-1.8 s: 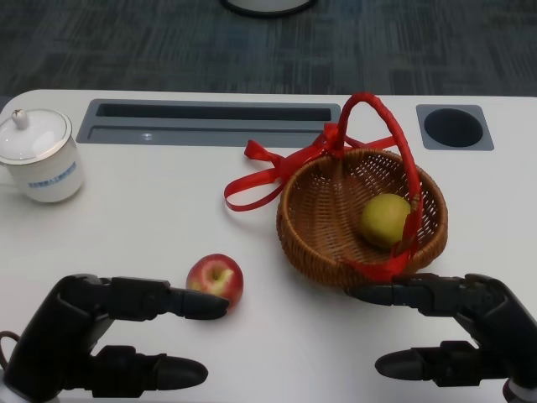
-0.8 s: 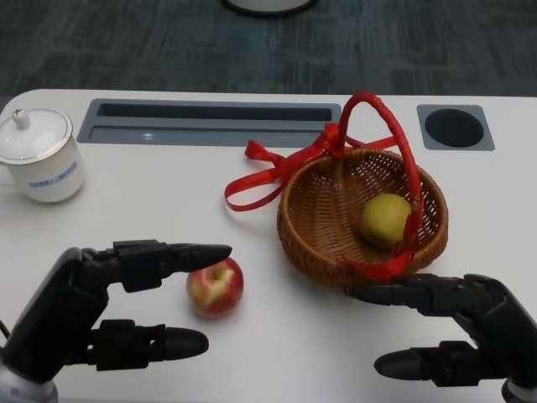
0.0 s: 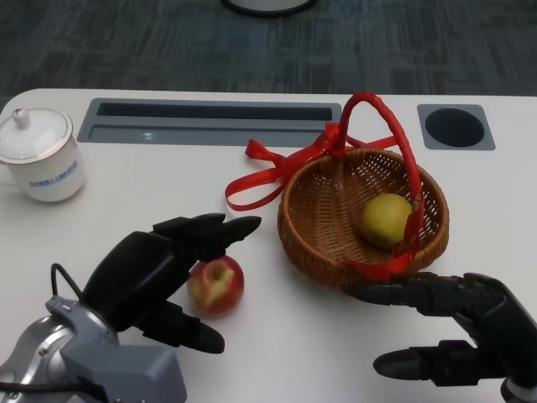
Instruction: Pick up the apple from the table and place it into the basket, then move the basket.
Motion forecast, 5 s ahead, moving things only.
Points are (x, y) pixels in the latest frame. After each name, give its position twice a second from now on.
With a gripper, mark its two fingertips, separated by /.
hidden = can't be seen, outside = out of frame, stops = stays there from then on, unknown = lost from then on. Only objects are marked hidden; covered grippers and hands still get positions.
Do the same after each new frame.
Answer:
red apple: (215, 285) (217, 282) (225, 282) (240, 278) (242, 266) (234, 269) (228, 258) (254, 220) (302, 182) (336, 173) (343, 188)
left gripper: (222, 346)/(260, 221) (220, 335)/(249, 223) (225, 330)/(251, 227) (240, 323)/(266, 229) (244, 304)/(265, 225) (238, 309)/(258, 226) (234, 302)/(253, 212) (259, 268)/(281, 170) (304, 230)/(333, 132) (335, 217)/(369, 128) (340, 230)/(375, 147)
right gripper: (374, 364)/(345, 290) (374, 366)/(345, 292) (375, 369)/(345, 294) (375, 372)/(345, 296) (375, 374)/(344, 296) (376, 373)/(345, 296) (375, 370)/(345, 294) (373, 371)/(342, 295) (369, 378)/(337, 300) (363, 385)/(330, 305) (363, 386)/(331, 304)

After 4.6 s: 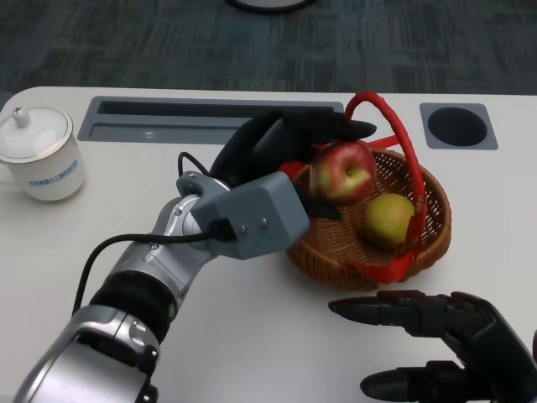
red apple: (342, 173) (343, 192) (336, 210) (329, 222) stops
yellow-green pear: (388, 221) (388, 221) (390, 225) (388, 224) (389, 222) (394, 227) stops
left gripper: (340, 216)/(375, 128) (340, 233)/(375, 151) (337, 228)/(371, 126) (333, 221)/(368, 104) (293, 253)/(328, 146) (235, 298)/(262, 198) (209, 318)/(230, 217) (209, 325)/(231, 223) (214, 333)/(236, 232) (219, 334)/(242, 234) (222, 339)/(245, 239)
right gripper: (362, 386)/(329, 306) (363, 386)/(331, 304) (363, 386)/(331, 303) (364, 384)/(332, 302) (378, 387)/(345, 298) (420, 373)/(390, 284) (465, 336)/(442, 257) (473, 294)/(449, 222) (473, 262)/(429, 194) (445, 277)/(385, 217) (446, 287)/(398, 237)

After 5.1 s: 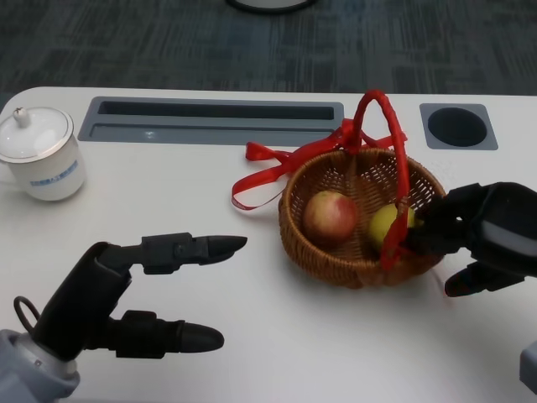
red apple: (331, 218) (327, 215) (325, 211) (359, 183) (392, 162) (409, 156) stops
wicker basket with red ribbon: (363, 211) (360, 208) (354, 207) (390, 179) (423, 159) (440, 153) stops
yellow-green pear: (395, 230) (390, 230) (386, 233) (415, 196) (444, 169) (461, 166) (462, 173) stops
left gripper: (223, 340)/(246, 240) (222, 346)/(244, 246) (225, 346)/(247, 245) (225, 347)/(247, 248) (224, 348)/(246, 249) (221, 350)/(243, 251) (218, 353)/(240, 254) (217, 352)/(239, 253) (216, 351)/(237, 252) stops
right gripper: (446, 289)/(400, 241) (420, 272)/(391, 241) (404, 274)/(375, 244) (442, 233)/(416, 201) (475, 204)/(452, 171) (490, 197)/(467, 167) (493, 197)/(472, 158) (508, 196)/(490, 130) (522, 196)/(508, 102) outside outside

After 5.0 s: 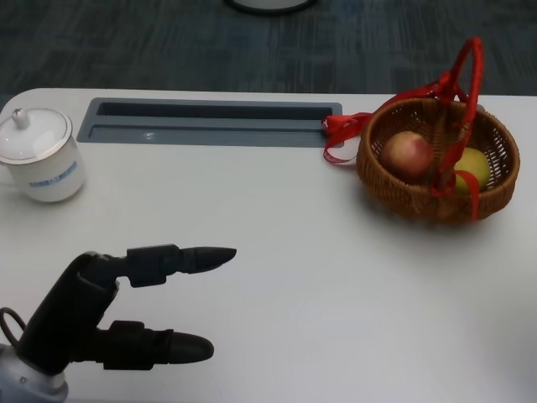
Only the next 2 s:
left gripper: (212, 349)/(236, 251) (207, 347)/(229, 248) (206, 351)/(229, 251) (204, 359)/(228, 258) (198, 360)/(221, 259)
right gripper: outside (497, 372)/(465, 256) (441, 389)/(396, 281) (376, 370)/(328, 271) (354, 347)/(306, 258)

